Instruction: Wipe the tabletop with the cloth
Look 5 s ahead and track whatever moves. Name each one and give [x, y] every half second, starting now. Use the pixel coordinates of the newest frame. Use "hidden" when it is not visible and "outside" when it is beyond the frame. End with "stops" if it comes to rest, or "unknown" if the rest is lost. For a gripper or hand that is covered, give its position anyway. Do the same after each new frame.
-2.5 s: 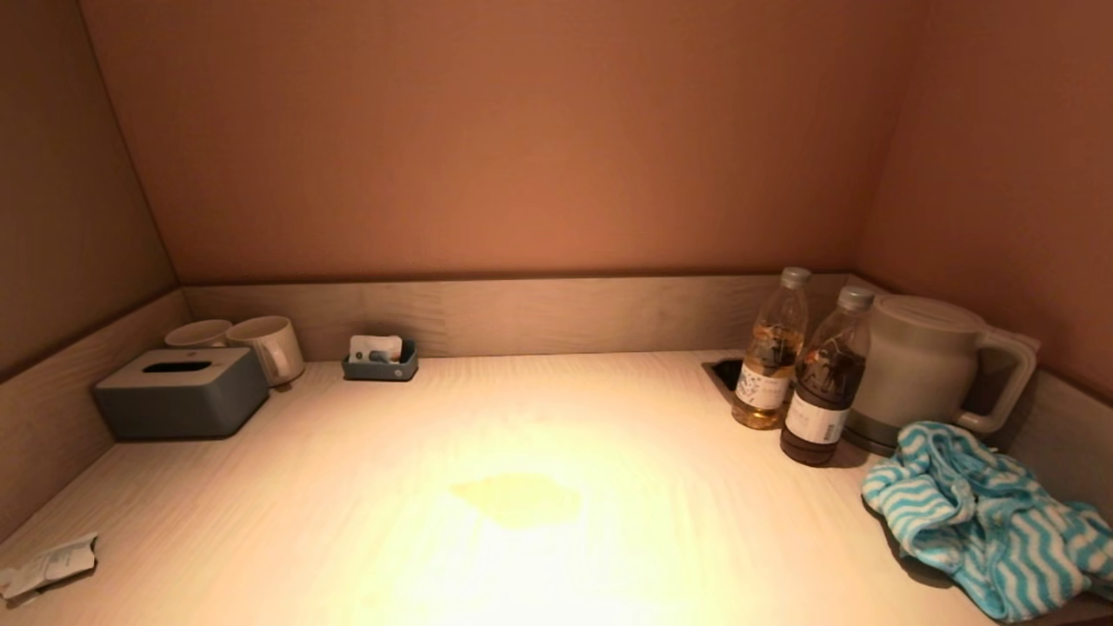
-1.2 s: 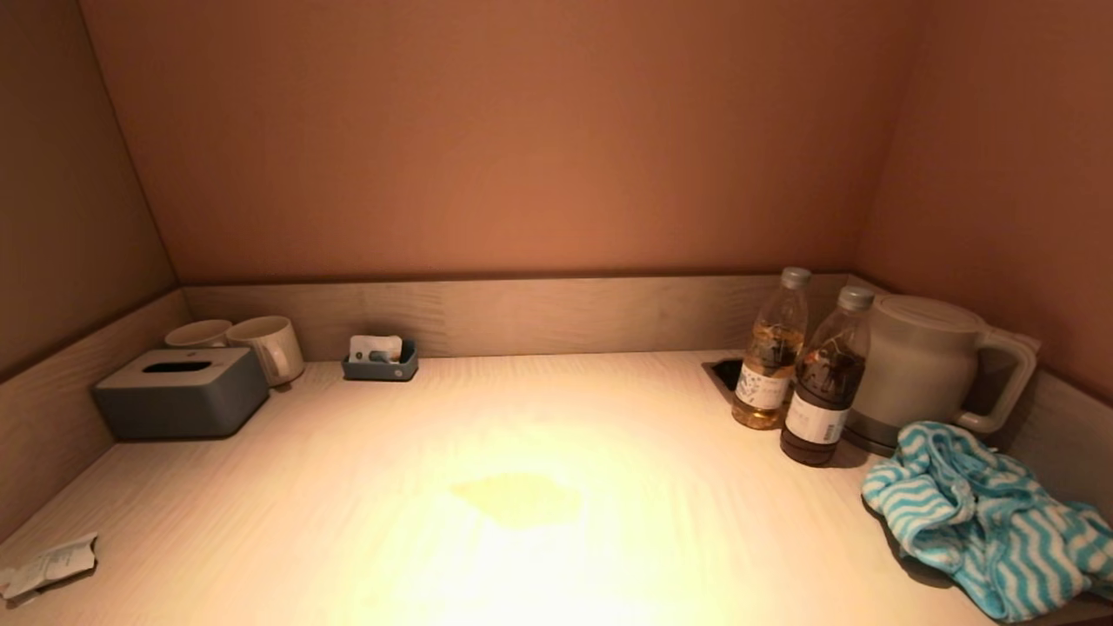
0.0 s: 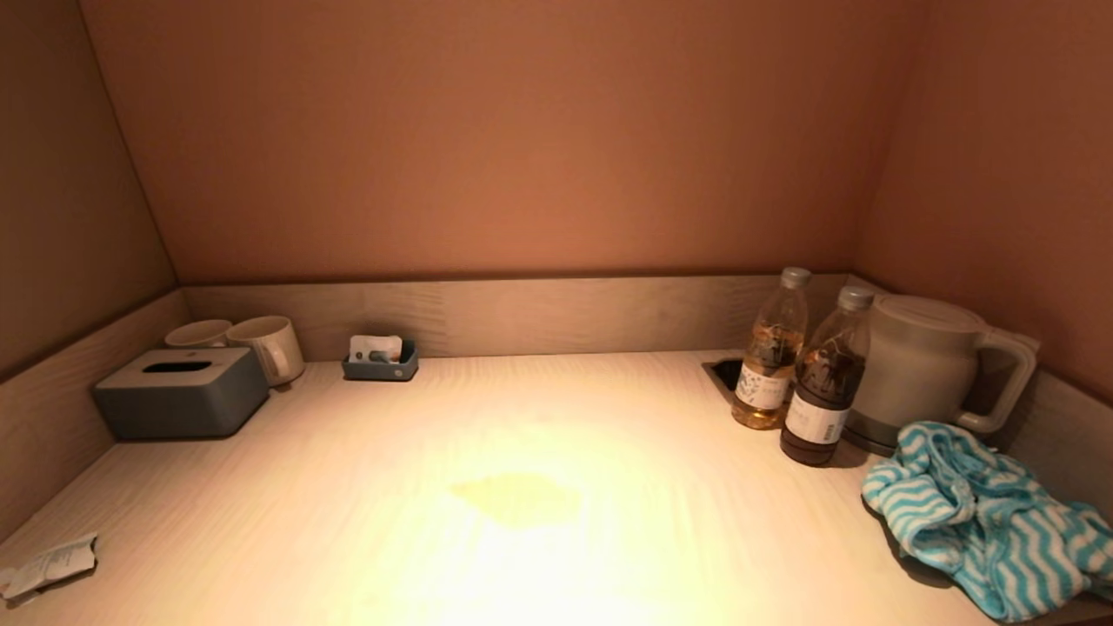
blue and white wavy-striped cloth: [986, 518] [986, 518] [986, 518] [986, 518] [980, 520] [973, 523] [936, 466] [876, 405] [758, 384] [612, 387] [530, 455]
robot's right gripper: outside [1055, 461] [1009, 462] [979, 473] [968, 496] [958, 504] [961, 442] [935, 349] [809, 325] [640, 313] [540, 389]

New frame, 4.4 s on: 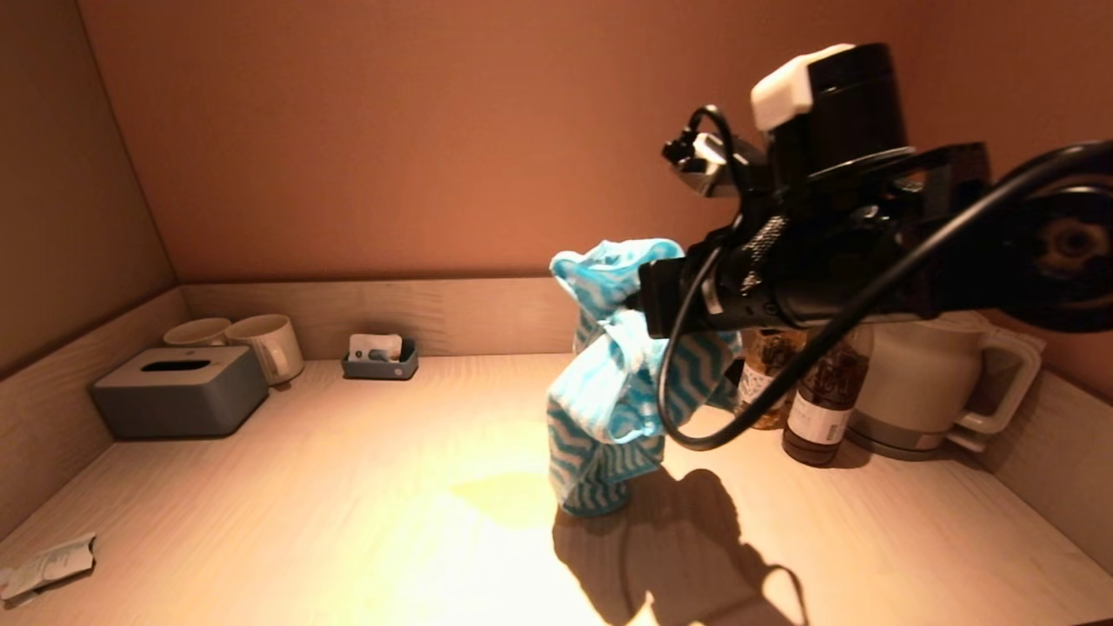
blue and white wavy-striped cloth: [633, 372] [535, 444] [506, 501] [489, 505] [488, 496] [562, 501] [579, 517] [488, 523] [469, 508] [536, 490] [601, 504]
robot's right gripper: [669, 306] [552, 371] [509, 460] [485, 493] [481, 471] [568, 479] [569, 497] [475, 501] [433, 507] [519, 477] [582, 506]

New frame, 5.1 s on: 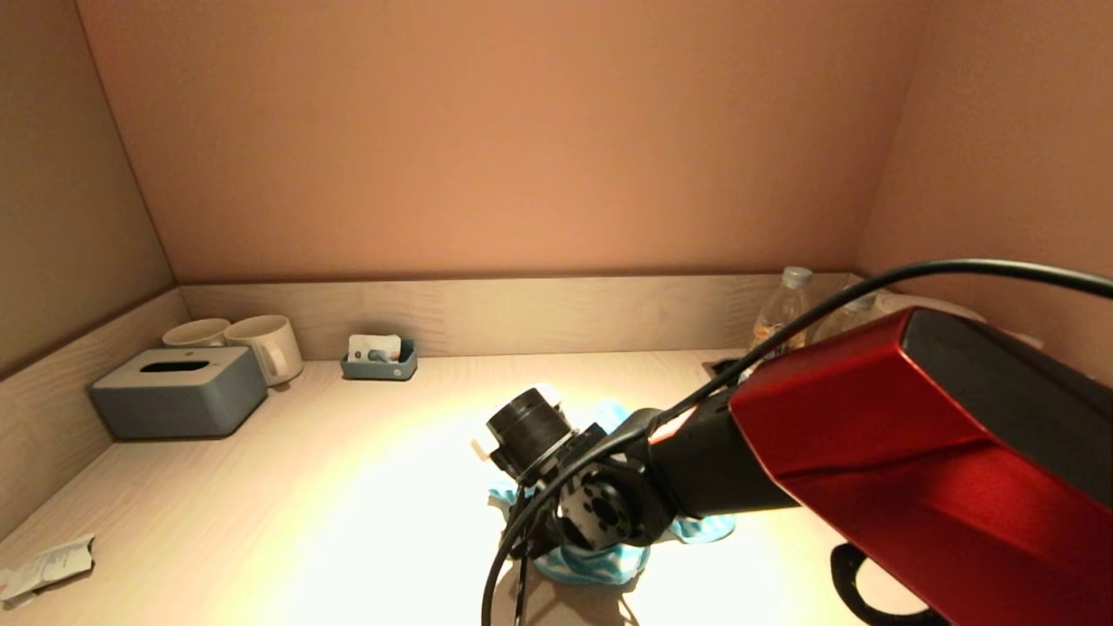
blue and white wavy-striped cloth: [607, 508] [520, 546] [513, 515] [558, 517] [603, 523] [624, 514] [757, 405] [921, 388] [984, 422] [990, 452] [985, 480]
robot's right gripper: [579, 518] [488, 536] [477, 476] [535, 458] [578, 465] [620, 452] [774, 338] [971, 293] [1029, 328] [1026, 358] [1006, 395]

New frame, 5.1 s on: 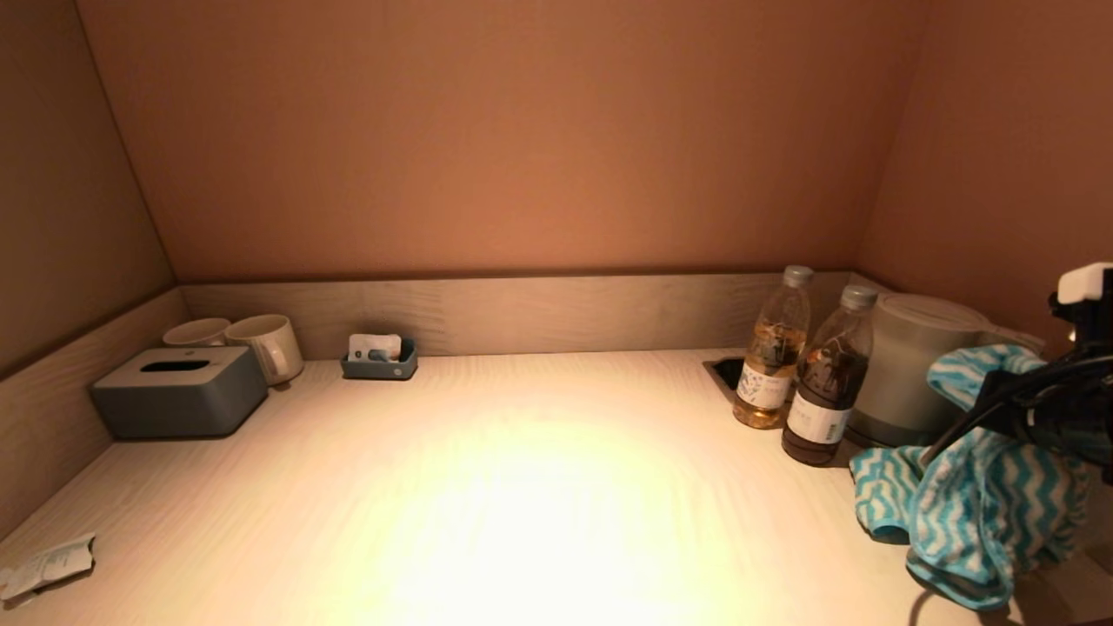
robot's right gripper: [1001, 402] [1000, 428] [990, 433] [1003, 430] [1070, 384] outside outside outside outside outside outside

